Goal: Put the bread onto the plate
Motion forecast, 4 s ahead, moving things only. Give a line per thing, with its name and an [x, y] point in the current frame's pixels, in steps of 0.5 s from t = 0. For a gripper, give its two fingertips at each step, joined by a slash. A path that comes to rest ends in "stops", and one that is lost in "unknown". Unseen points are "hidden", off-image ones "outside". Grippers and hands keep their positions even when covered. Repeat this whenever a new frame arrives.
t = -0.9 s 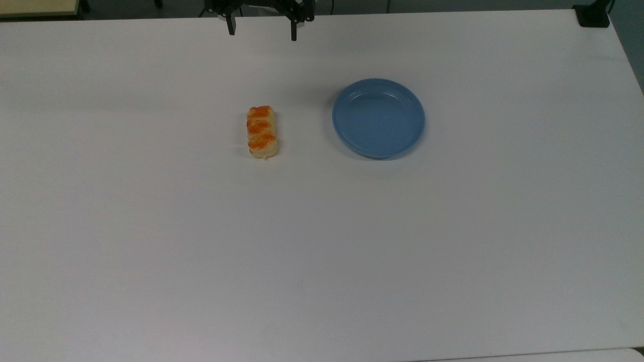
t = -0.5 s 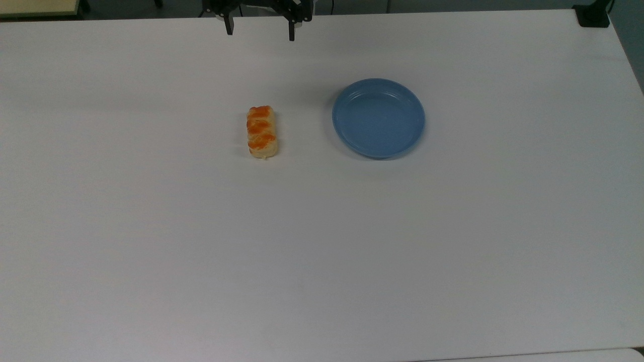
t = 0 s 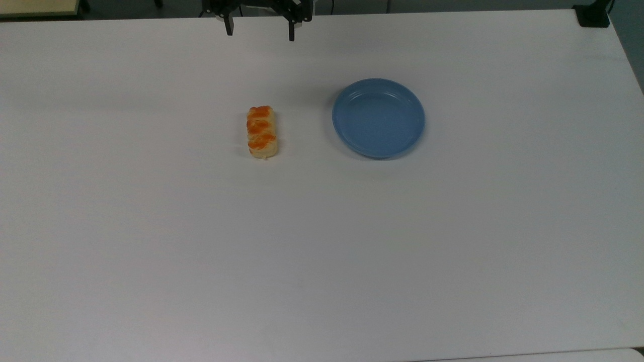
bread roll: [262, 132] [262, 132] [262, 132] [262, 132] [265, 133] [322, 106] [381, 99] [382, 119] [382, 119]
black robot gripper: [229, 35]/[292, 40] [220, 48]/[279, 53] [235, 122]/[284, 125] [240, 134]/[283, 136] [248, 135]/[280, 136] [306, 108]/[338, 110] [366, 106]/[398, 101] [362, 123]/[402, 120] [353, 106]/[399, 107]

